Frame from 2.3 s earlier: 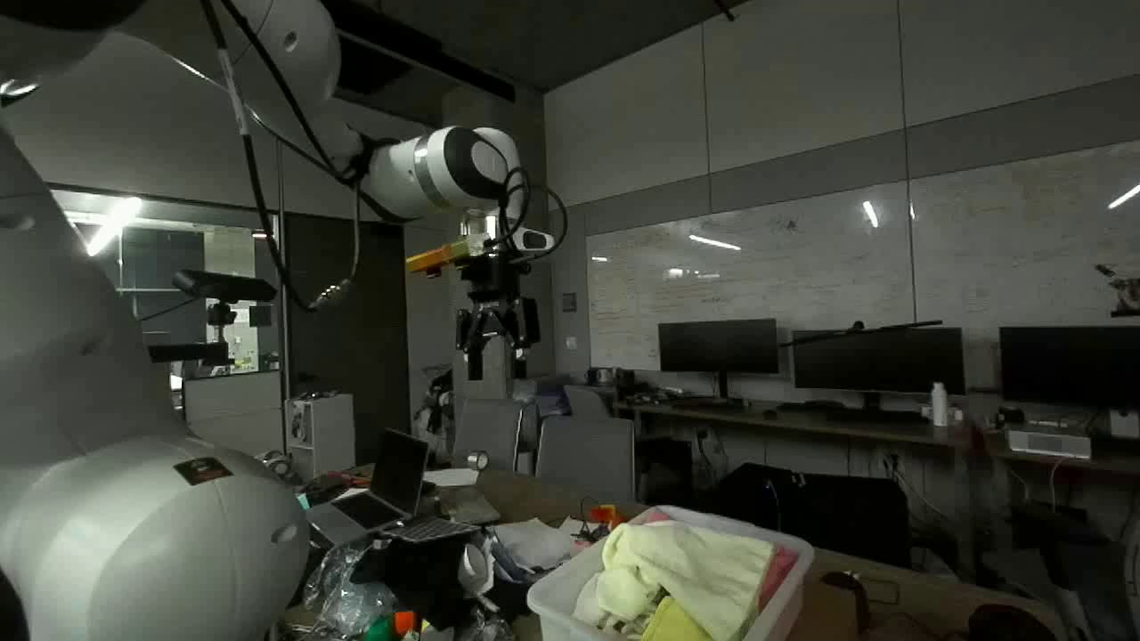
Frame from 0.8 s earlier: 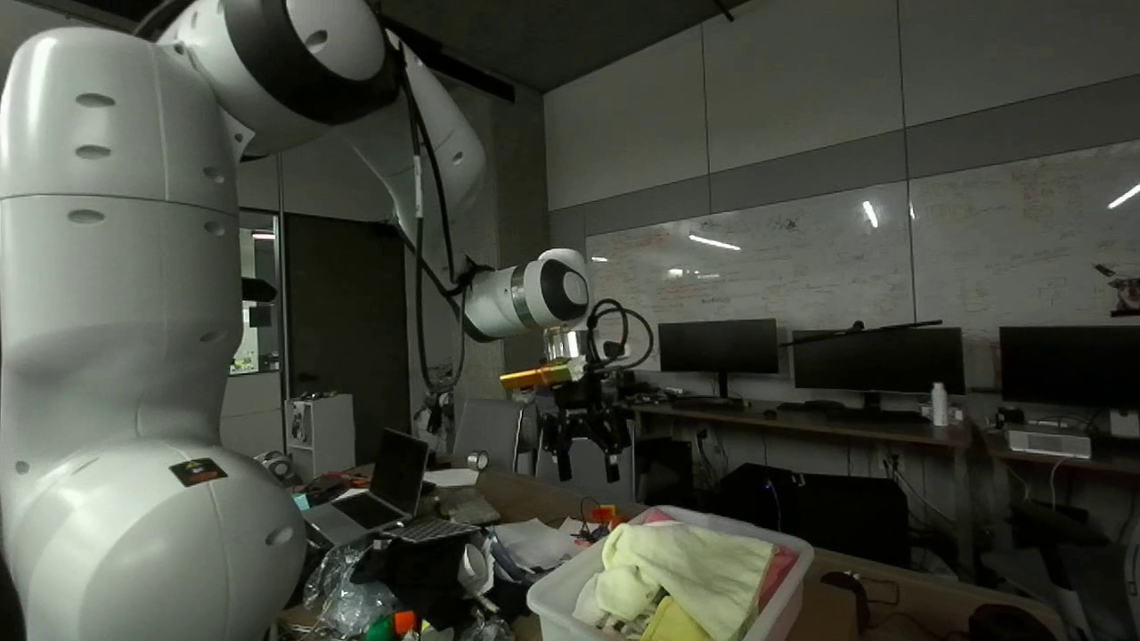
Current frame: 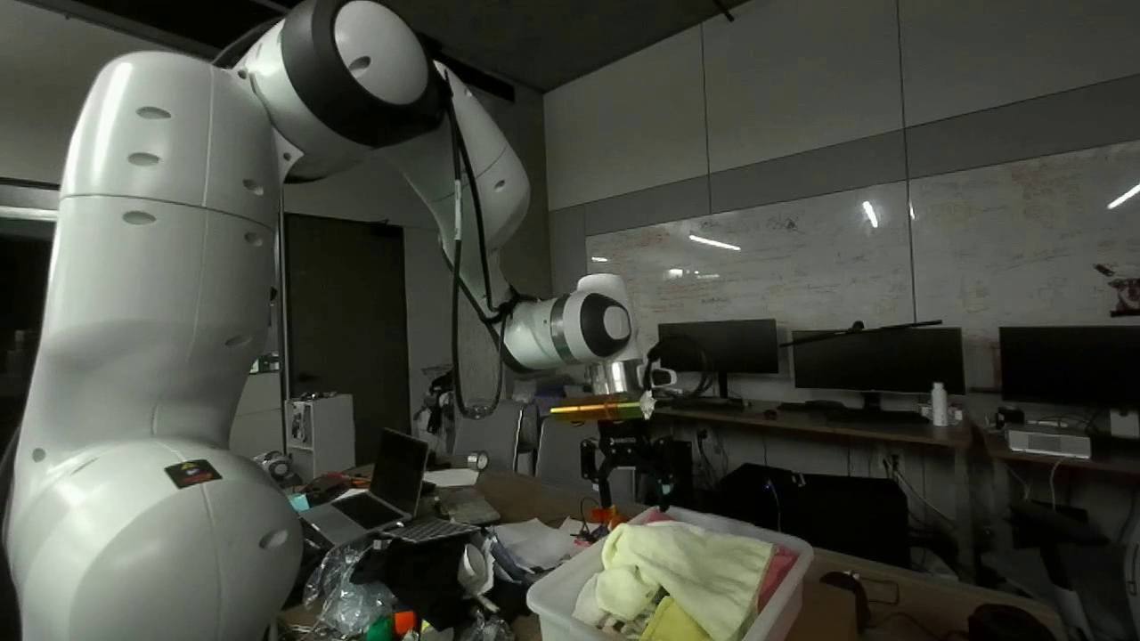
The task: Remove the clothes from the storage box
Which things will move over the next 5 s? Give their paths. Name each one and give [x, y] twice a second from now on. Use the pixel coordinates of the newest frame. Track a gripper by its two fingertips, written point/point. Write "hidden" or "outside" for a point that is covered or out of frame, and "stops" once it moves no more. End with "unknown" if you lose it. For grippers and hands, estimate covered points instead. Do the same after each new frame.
pale yellow towel: [686, 573] [686, 573] [686, 574] [684, 575] [677, 573] [668, 553] [642, 472] [603, 413] [544, 406] [508, 510] [479, 614]
gripper: [663, 507]/[610, 506] [667, 532]/[612, 530] [664, 551]/[609, 546] [657, 557]/[622, 552] [642, 553]/[638, 552] [644, 525]/[641, 524] [640, 424]/[637, 424] [597, 360]/[595, 360] [539, 360]/[537, 361] [493, 372]/[490, 372] [495, 392]/[473, 392]

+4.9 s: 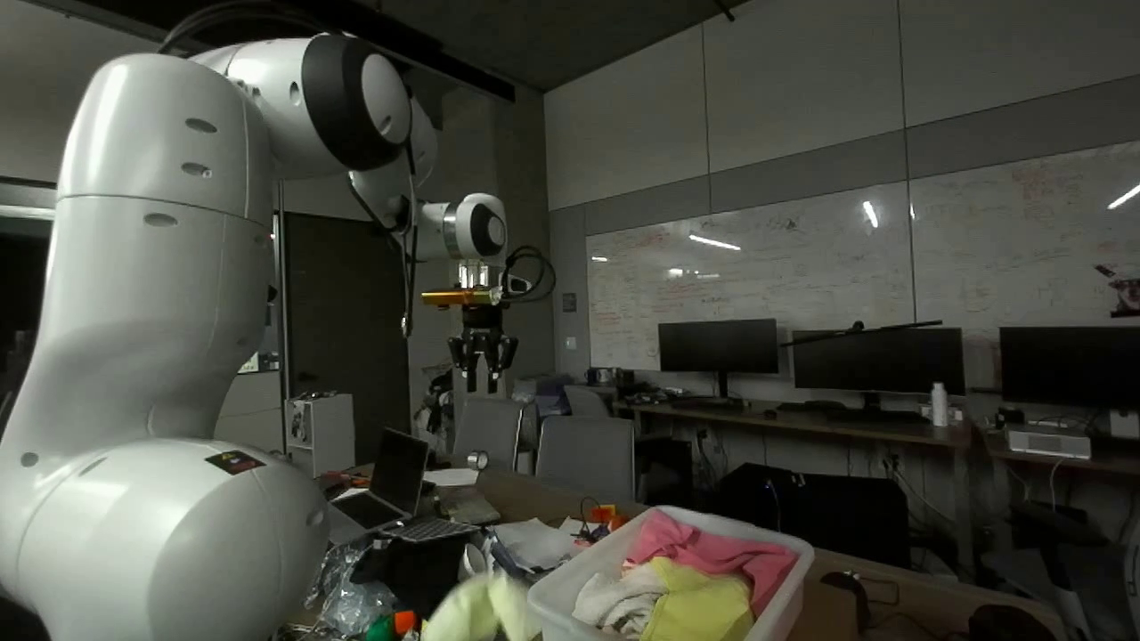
gripper: [493, 391]/[475, 390] [542, 398]/[502, 401] [615, 433]/[570, 434] [658, 463]/[608, 463] [687, 493]/[634, 493] [707, 525]/[652, 522] [706, 538]/[652, 532] [704, 552]/[649, 544] [696, 556]/[657, 550] [678, 553]/[671, 552] [678, 533]/[674, 532]

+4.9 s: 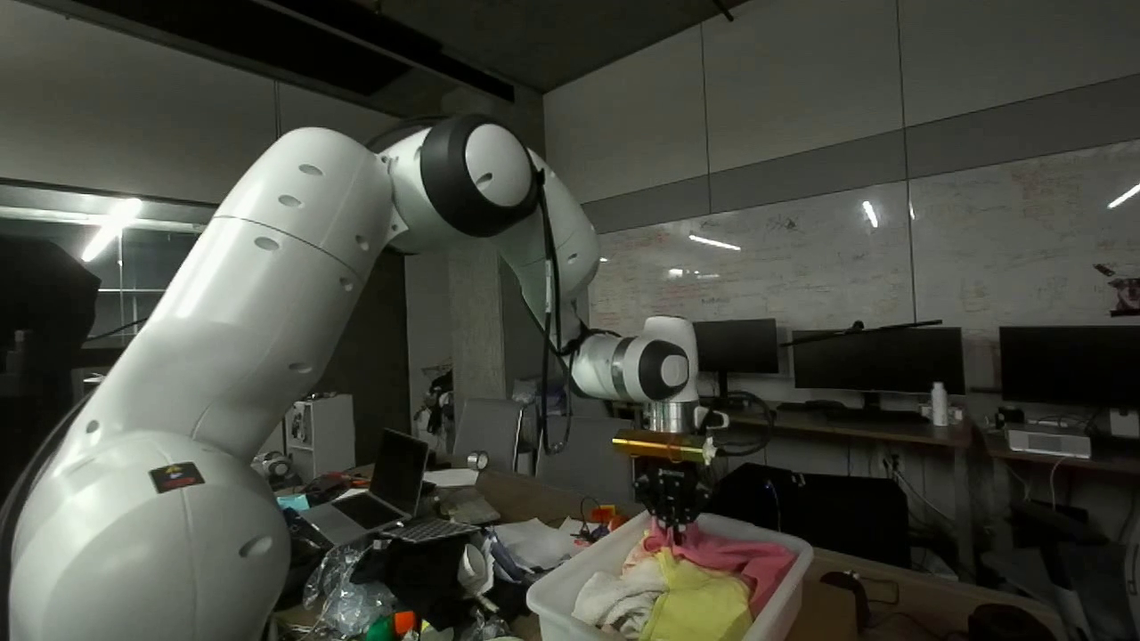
pink cloth: [720, 557] [705, 532] [690, 507] [656, 479] [572, 460] [515, 459] [493, 484] [509, 595] [515, 632] stops
gripper: [677, 546]/[672, 545] [674, 474]/[670, 473] [651, 394]/[647, 393] [621, 357]/[618, 356] [555, 345]/[553, 344] [494, 349]/[491, 348] [489, 360]/[486, 360] [516, 360]/[491, 362] [572, 389]/[535, 393] [616, 466]/[576, 465] [636, 507]/[596, 498]

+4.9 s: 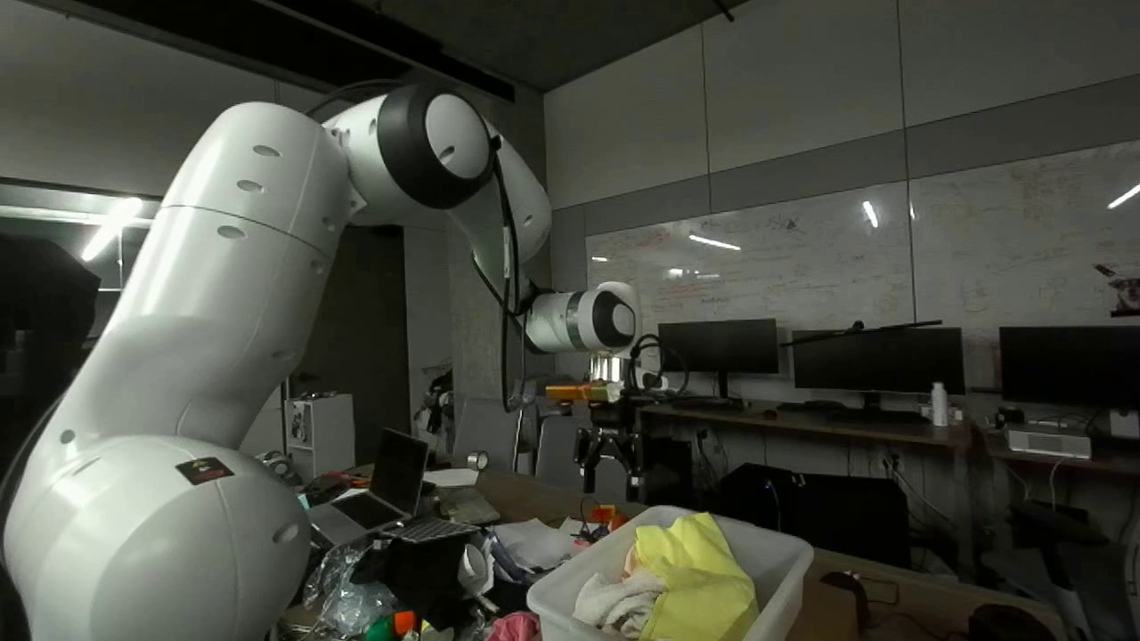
bright yellow cloth: [695, 580] [695, 580] [695, 580] [695, 580] [695, 581] [695, 584] [696, 597] [696, 597] [699, 591] [692, 558] [655, 498]
white towel: [618, 600] [618, 600] [618, 600] [618, 600] [618, 600] [618, 600] [618, 602] [620, 602] [622, 594] [623, 553] [607, 490]
peach printed shirt: [655, 600] [655, 600] [655, 600] [655, 600] [655, 600] [655, 600] [655, 607] [657, 609] [657, 606] [658, 590] [667, 554]
gripper: [632, 500]/[591, 493] [642, 524]/[601, 510] [643, 540]/[597, 525] [660, 546]/[612, 530] [704, 544]/[652, 533] [708, 558]/[656, 548] [709, 592]/[655, 580] [697, 597]/[672, 591] [693, 577]/[686, 575] [691, 506]/[686, 504] [651, 426]/[647, 424]

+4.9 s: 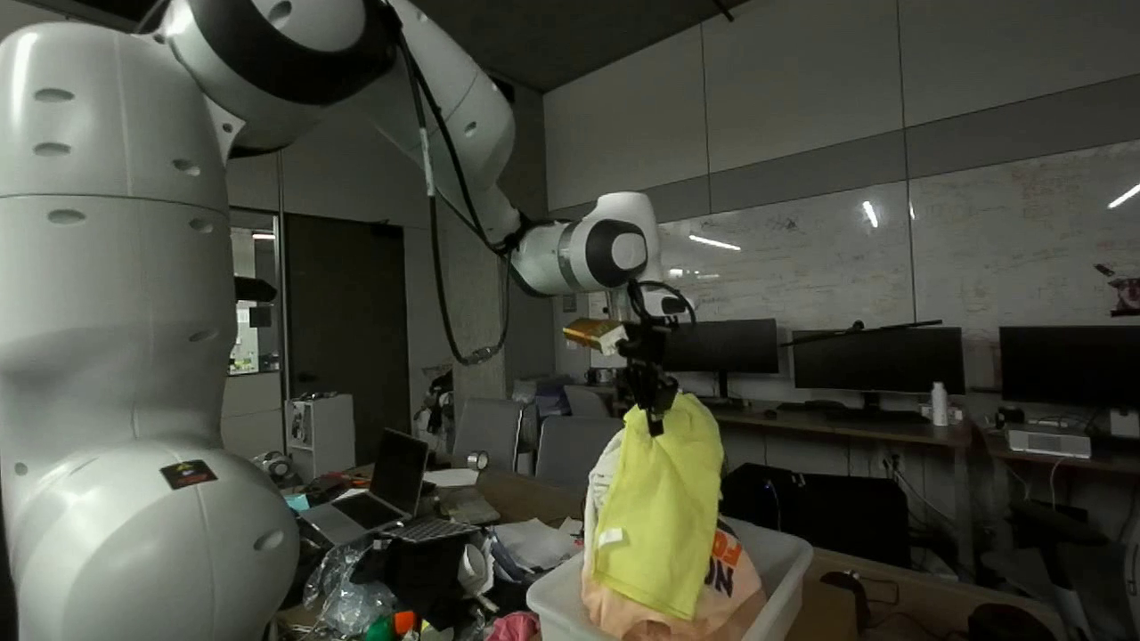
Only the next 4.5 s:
bright yellow cloth: [659, 506] [627, 446] [595, 386] [566, 348] [530, 342] [517, 449] [514, 595] [513, 634] stops
white towel: [611, 497] [579, 443] [548, 388] [519, 357] [478, 355] hidden hidden hidden hidden hidden
peach printed shirt: [670, 559] [646, 519] [623, 479] [597, 453] [551, 442] [524, 509] [504, 603] [499, 629] stops
gripper: [658, 434]/[654, 432] [622, 384]/[619, 382] [595, 326]/[592, 324] [565, 291]/[563, 289] [525, 288]/[522, 287] [498, 299]/[494, 299] [511, 308]/[491, 309] [531, 317]/[494, 323] [543, 367]/[501, 372] [544, 413]/[503, 409]

